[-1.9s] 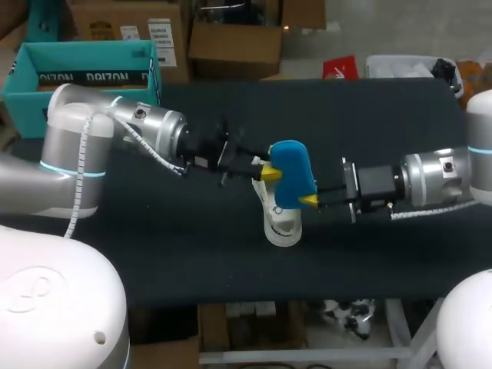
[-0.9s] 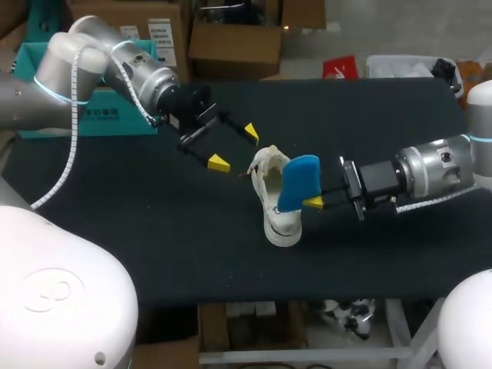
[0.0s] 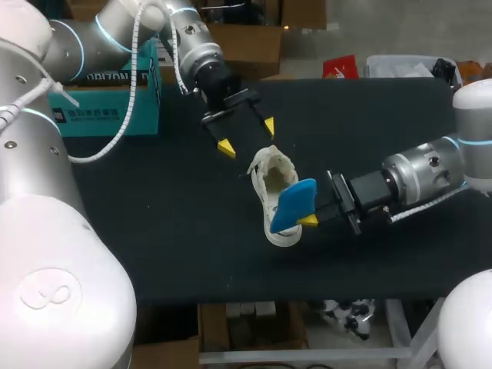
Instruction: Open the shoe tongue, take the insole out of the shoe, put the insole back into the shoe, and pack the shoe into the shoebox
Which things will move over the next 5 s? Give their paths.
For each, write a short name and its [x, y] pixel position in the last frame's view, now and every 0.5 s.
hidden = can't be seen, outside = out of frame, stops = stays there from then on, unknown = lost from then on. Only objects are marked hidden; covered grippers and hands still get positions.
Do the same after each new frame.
insole with blue underside: [293, 205] [294, 204] [292, 203] [291, 202] [291, 201] [290, 199] [290, 197] [288, 196] [285, 197] [283, 198] [282, 199]
robot's left gripper: [252, 138] [253, 139] [254, 140] [257, 142] [249, 150] [247, 150] [258, 173] [259, 184] [270, 191] [266, 189] [265, 190]
robot's right gripper: [302, 220] [303, 218] [303, 218] [302, 216] [301, 214] [301, 210] [301, 205] [300, 203] [298, 205] [296, 206] [292, 205]

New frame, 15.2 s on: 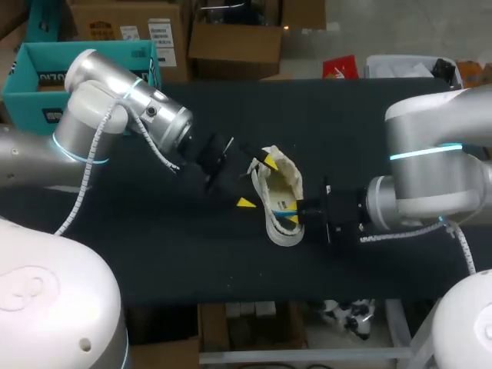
robot's left gripper: [262, 183] [247, 178] [230, 171] [216, 157] [219, 160] [226, 160] [233, 179] [232, 179] [234, 180] [235, 185] [248, 185]
robot's right gripper: [293, 215] [292, 218] [283, 211] [281, 221] [282, 216] [306, 206] [334, 193] [349, 185] [350, 191] [357, 188] [359, 183]

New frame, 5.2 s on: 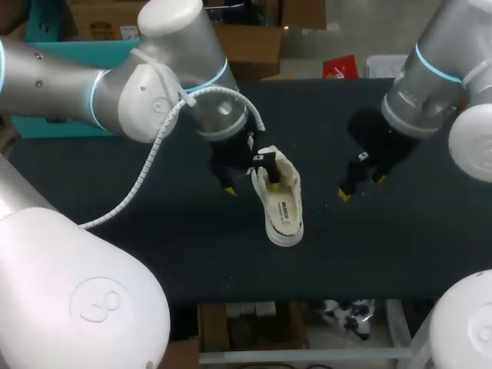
black and white sneaker: [278, 196] [275, 194] [272, 192] [255, 176] [218, 136] [180, 96] [144, 74] [109, 64] [82, 58] [85, 70] [89, 81]
robot's left gripper: [252, 185] [263, 187] [259, 184] [250, 173] [237, 152] [179, 85] [99, 18] [66, 24] [60, 35] [65, 52] [70, 68]
robot's right gripper: [362, 184] [377, 191] [376, 191] [380, 185] [382, 181] [377, 174] stops

